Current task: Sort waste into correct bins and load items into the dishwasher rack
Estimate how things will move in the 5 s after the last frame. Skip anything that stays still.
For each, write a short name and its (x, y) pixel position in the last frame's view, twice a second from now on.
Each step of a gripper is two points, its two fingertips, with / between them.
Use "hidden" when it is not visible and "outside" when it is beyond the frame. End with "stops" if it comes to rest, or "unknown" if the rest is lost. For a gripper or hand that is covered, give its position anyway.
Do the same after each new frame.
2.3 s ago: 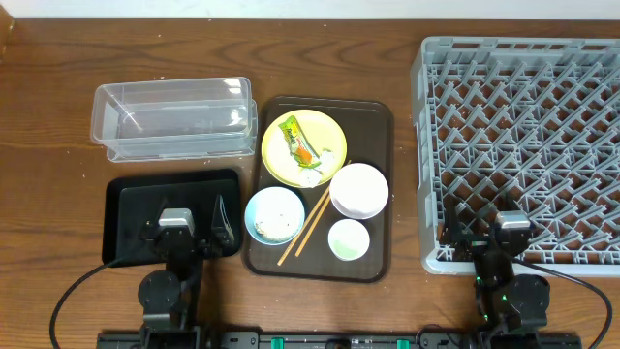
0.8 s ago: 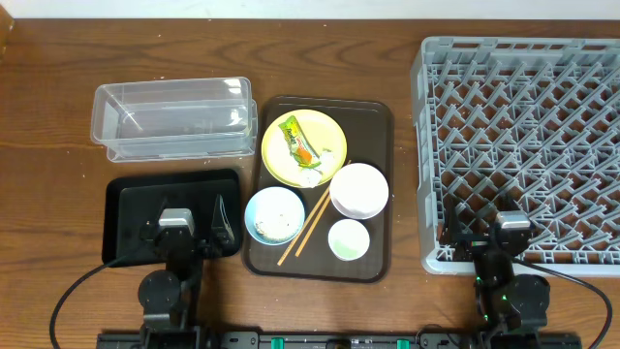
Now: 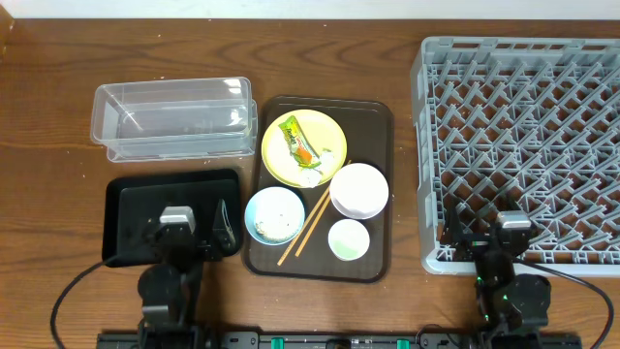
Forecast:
green and orange snack wrapper: (299, 142) (299, 142) (299, 142) (299, 142) (299, 142) (299, 142) (299, 143) (299, 144) (207, 120) (215, 121) (217, 121)
robot's left gripper: (173, 204)/(222, 202) (175, 190)/(224, 188) (189, 195)/(237, 191) (205, 147)/(250, 143) (264, 120)/(307, 119) (285, 148)/(321, 140) (302, 153)/(312, 150) (298, 133)/(299, 133) (215, 98)/(216, 98) (198, 111)/(219, 99) (277, 143)/(301, 146)
robot's right gripper: (451, 199)/(504, 196) (460, 182)/(517, 182) (457, 173)/(513, 173) stops

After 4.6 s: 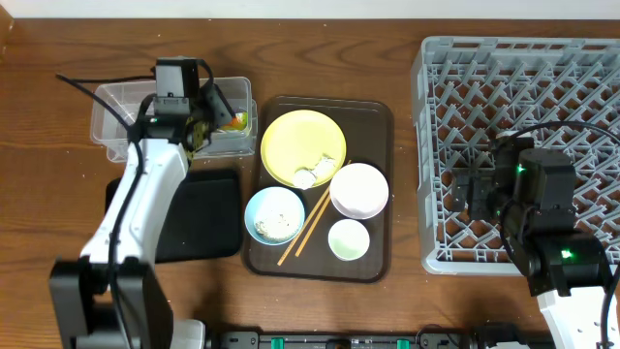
crumpled white tissue: (314, 173) (314, 173) (310, 165) (306, 158) (237, 120) (202, 119) (201, 131) stops
robot's left gripper: (205, 113)/(227, 102) (287, 149)/(313, 156) (294, 176)/(316, 184) (297, 173)/(298, 173) (213, 113)/(219, 112) (178, 117)/(207, 112) (235, 171)/(265, 170) (284, 203)/(312, 203) (298, 218)/(312, 218) (302, 217)/(305, 217) (301, 211)/(303, 211)

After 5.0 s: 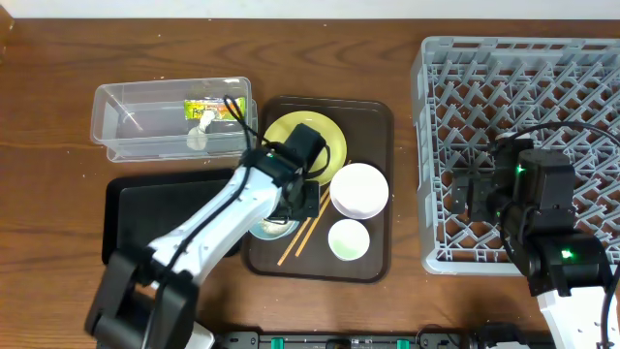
light blue bowl: (272, 210) (236, 193) (215, 195) (209, 190) (203, 186) (198, 181) (196, 178) (201, 184) (214, 187) (234, 189) (267, 203)
leftover white rice: (273, 217) (236, 201) (207, 203) (202, 210) (196, 217) stops
robot's left gripper: (301, 211)/(303, 211) (265, 185)/(266, 185) (227, 183)/(228, 182) (197, 176)/(197, 175) (190, 170)/(190, 170) (191, 171)/(191, 171) (191, 171)/(191, 171) (191, 171)/(191, 171) (190, 170)/(190, 170) (241, 180)/(241, 180) (297, 208)/(298, 209)

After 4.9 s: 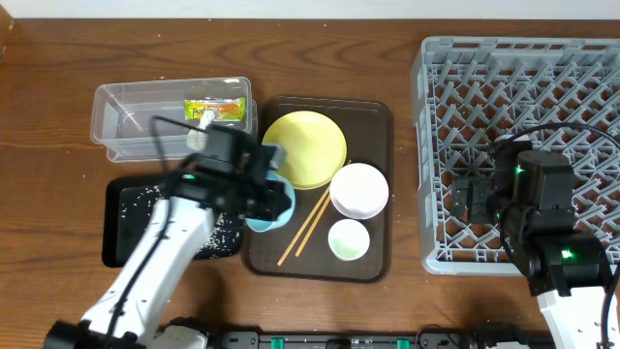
light blue bowl: (265, 202) (275, 206) (282, 210) (283, 210) hidden hidden (283, 210) stops
white cup: (349, 239) (349, 239) (349, 239) (348, 242) (345, 240) (348, 204) (350, 168) (352, 155) (355, 159) (362, 160) (401, 158)
robot's left gripper: (291, 204)/(291, 204) (301, 213)/(312, 216) (299, 195)/(321, 202) (328, 228)/(345, 237) (330, 239)/(331, 239) (314, 141)/(314, 141) (338, 154)/(338, 154) (343, 162)/(343, 162) (343, 164)/(344, 163) (341, 163)/(345, 159) (316, 164)/(329, 161)
robot's right gripper: (453, 178)/(508, 177) (453, 178)/(508, 177) (453, 178)/(508, 177) (453, 179)/(508, 177) (454, 178)/(509, 177) (423, 175)/(470, 164) (368, 190)/(387, 158) (354, 184)/(364, 144) (352, 178)/(358, 149) (355, 179)/(364, 157) (393, 161)/(412, 149)

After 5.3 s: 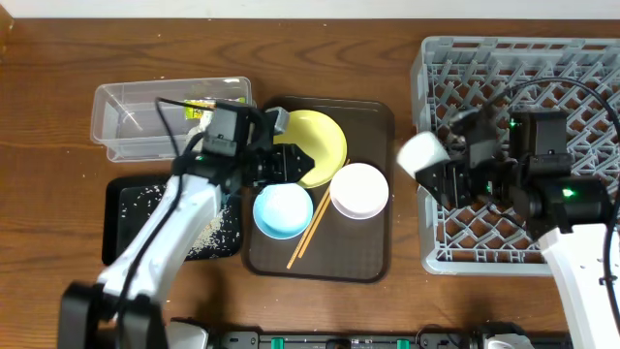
white cup: (424, 157) (502, 173) (531, 198) (523, 206) (514, 209) (514, 209) (514, 209) (514, 209) (514, 209) hidden (514, 209)
pale pink bowl: (358, 191) (358, 191) (358, 191) (358, 191) (358, 191) (358, 191) (358, 191) (358, 190) (361, 180) (387, 139) (464, 49)
robot's left gripper: (297, 164)/(313, 163) (271, 163)/(290, 163) (269, 163)/(288, 163) (269, 164)/(288, 164) (251, 186)/(276, 184) (235, 193)/(261, 190) (199, 198)/(226, 188) stops
robot's right gripper: (422, 175)/(446, 169) (503, 182)/(534, 192) (520, 196)/(549, 210) (511, 199)/(547, 217) (502, 178)/(539, 196) (425, 137)/(458, 133) (376, 164)/(398, 159) (374, 180)/(382, 179) (384, 180)/(384, 180) (419, 123)/(419, 123) (518, 41)/(518, 41)

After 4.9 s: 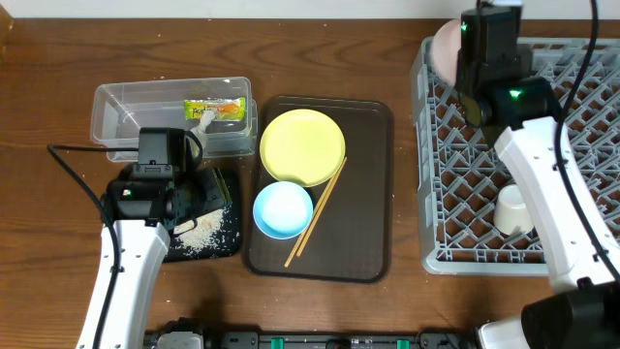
light blue bowl: (283, 210) (283, 210) (283, 210) (283, 210) (283, 210) (283, 210) (283, 211) (285, 211) (301, 198) (400, 102) (523, 31)
pale pink bowl: (453, 52) (506, 35) (488, 55) (469, 75) hidden (447, 99) stops
robot's left gripper: (199, 198)/(226, 188) (199, 198)/(226, 188) (199, 198)/(226, 188) (199, 198)/(226, 188) (199, 199)/(226, 188) (188, 207)/(217, 194) (165, 217)/(194, 199) stops
robot's right gripper: (505, 51)/(505, 51) (517, 50)/(517, 50) (497, 63)/(497, 63) (482, 86)/(482, 86) (455, 114)/(470, 114) (383, 115)/(405, 112) (303, 179)/(324, 170) (305, 202)/(309, 201) (317, 193)/(317, 193) (433, 94)/(433, 94) (573, 36)/(573, 36)

